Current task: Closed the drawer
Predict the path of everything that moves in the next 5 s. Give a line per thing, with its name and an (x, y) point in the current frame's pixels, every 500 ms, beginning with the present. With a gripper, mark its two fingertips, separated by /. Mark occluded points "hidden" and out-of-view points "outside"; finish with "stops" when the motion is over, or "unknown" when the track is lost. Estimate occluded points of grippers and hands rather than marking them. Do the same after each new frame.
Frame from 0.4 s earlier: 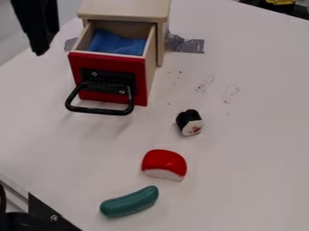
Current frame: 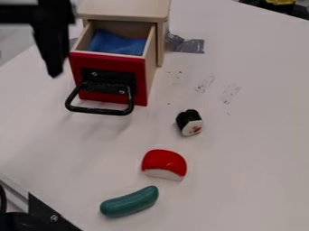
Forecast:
red wooden drawer with black handle: (112, 67) (112, 67) (112, 67) (112, 66) (114, 64) (115, 60) (117, 56) (121, 49) (123, 45) stops
black robot gripper: (0, 71)/(54, 77) (20, 92)/(69, 98) (39, 113)/(83, 119) (54, 107)/(95, 113) (66, 85)/(105, 90) (69, 73)/(107, 78) (71, 69)/(108, 73) (78, 61)/(114, 64) (78, 67)/(113, 69) (48, 51)/(97, 55) (27, 33)/(84, 39)

